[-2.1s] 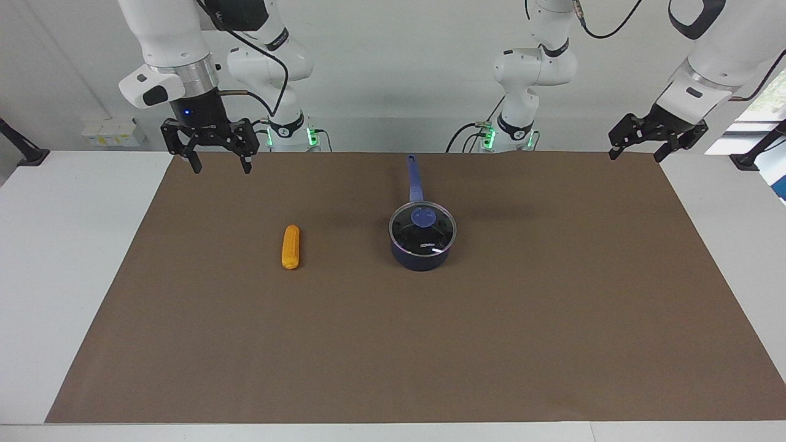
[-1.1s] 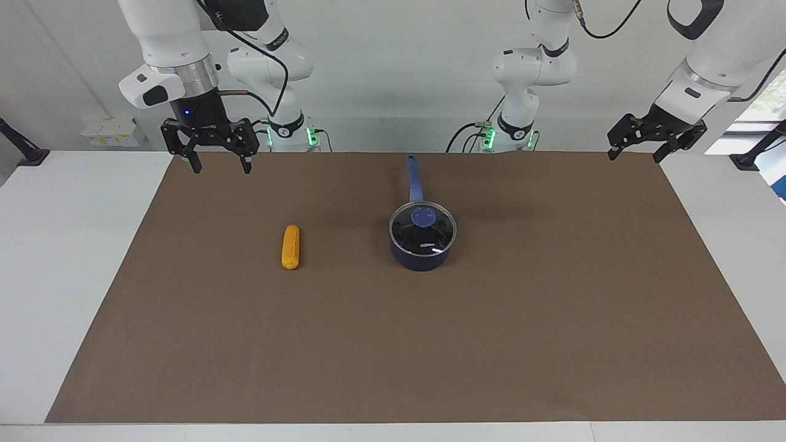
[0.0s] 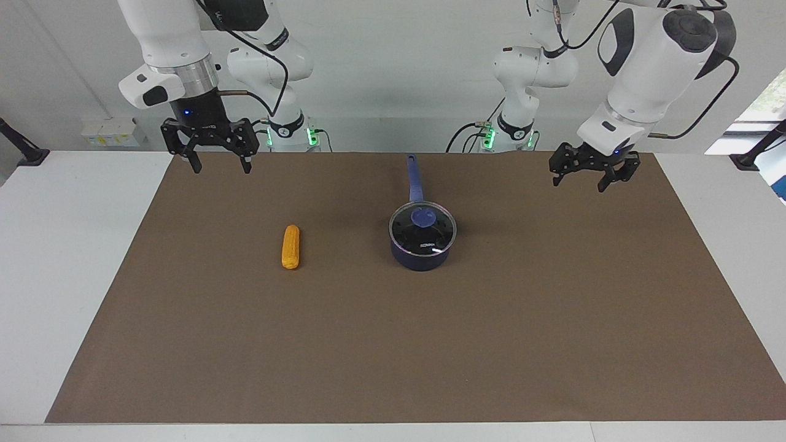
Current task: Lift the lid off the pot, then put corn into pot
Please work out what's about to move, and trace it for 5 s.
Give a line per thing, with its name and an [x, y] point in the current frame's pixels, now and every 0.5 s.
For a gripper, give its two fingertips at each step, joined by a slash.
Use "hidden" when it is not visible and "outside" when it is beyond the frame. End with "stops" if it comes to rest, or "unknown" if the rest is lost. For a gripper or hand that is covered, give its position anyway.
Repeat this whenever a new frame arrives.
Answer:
glass lid with blue knob: [422, 227] [422, 227] [422, 227] [422, 227] [422, 227] [422, 227] [421, 227] [428, 226] [465, 236] [532, 248] [595, 247]
yellow corn cob: [291, 247] [291, 247] [291, 247] [291, 247] [291, 247] [291, 247] [291, 247] [290, 247] [295, 245] [342, 230] [384, 217]
robot's left gripper: [558, 183]/[600, 188] [506, 202]/[545, 204] [456, 219]/[493, 218] [411, 219]/[446, 216] [407, 224]/[440, 222] [406, 225]/[440, 222] [412, 226]/[431, 224] [417, 225]/[434, 223] [454, 235]/[471, 234] [524, 245]/[542, 245] [589, 246]/[607, 249]
robot's right gripper: [200, 170]/[246, 171] [198, 170]/[244, 171] [198, 170]/[244, 171] [208, 193]/[251, 194] [229, 231]/[268, 231] [244, 244]/[281, 244] [269, 249]/[303, 247] [281, 259]/[301, 258] [285, 257]/[299, 256] [339, 239]/[354, 239] [377, 227]/[392, 226]

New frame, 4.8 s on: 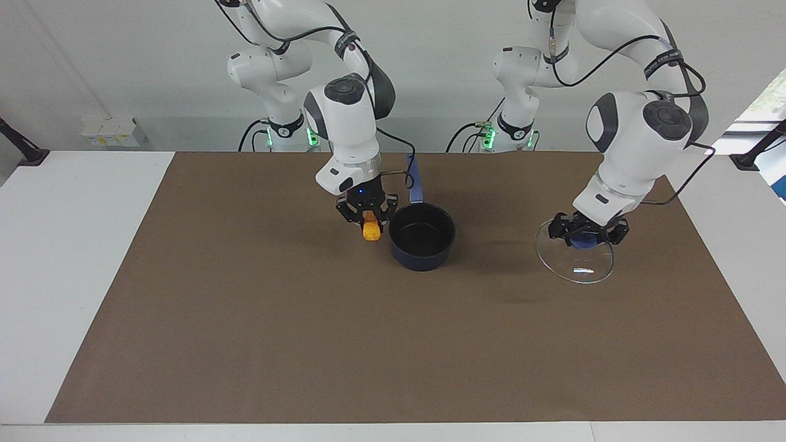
glass lid with blue knob: [576, 252] [615, 242] [618, 233] [623, 245] [621, 254] stops
yellow corn cob: [370, 221] [400, 214] [415, 221] [414, 229] [415, 233] [417, 236] [418, 240] [408, 239] stops
robot's left gripper: [564, 247]/[583, 249] [607, 238]/[625, 240] [610, 228]/[626, 229] [616, 242]/[632, 243] [618, 253]/[633, 254] [616, 252]/[650, 253] [626, 255]/[662, 257] [616, 252]/[653, 251] [618, 241]/[657, 241] [623, 230]/[663, 230] [618, 198]/[660, 200]
robot's right gripper: [363, 232]/[378, 231] [395, 222]/[410, 221] [412, 231]/[426, 229] [409, 238]/[422, 236] [408, 246]/[422, 245] [411, 245]/[425, 243] [408, 244]/[431, 241] [404, 234]/[434, 231] [327, 215]/[365, 217] [239, 189]/[277, 194] [203, 157]/[245, 163]

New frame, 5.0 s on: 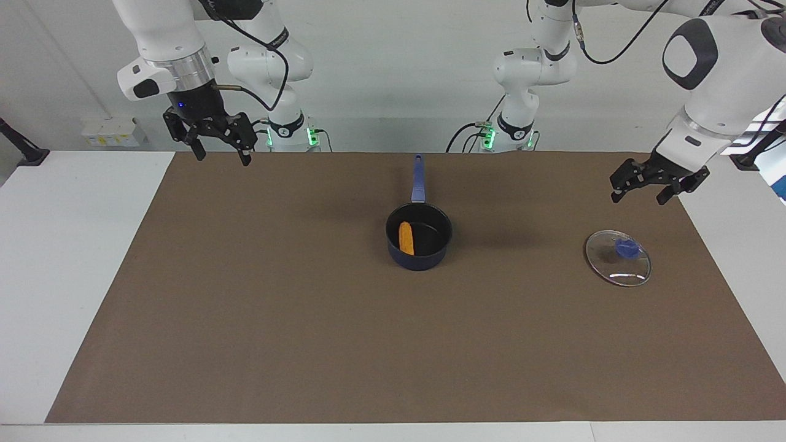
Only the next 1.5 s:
robot's left gripper: [618, 198]/[660, 200] [621, 166]/[664, 167] stops

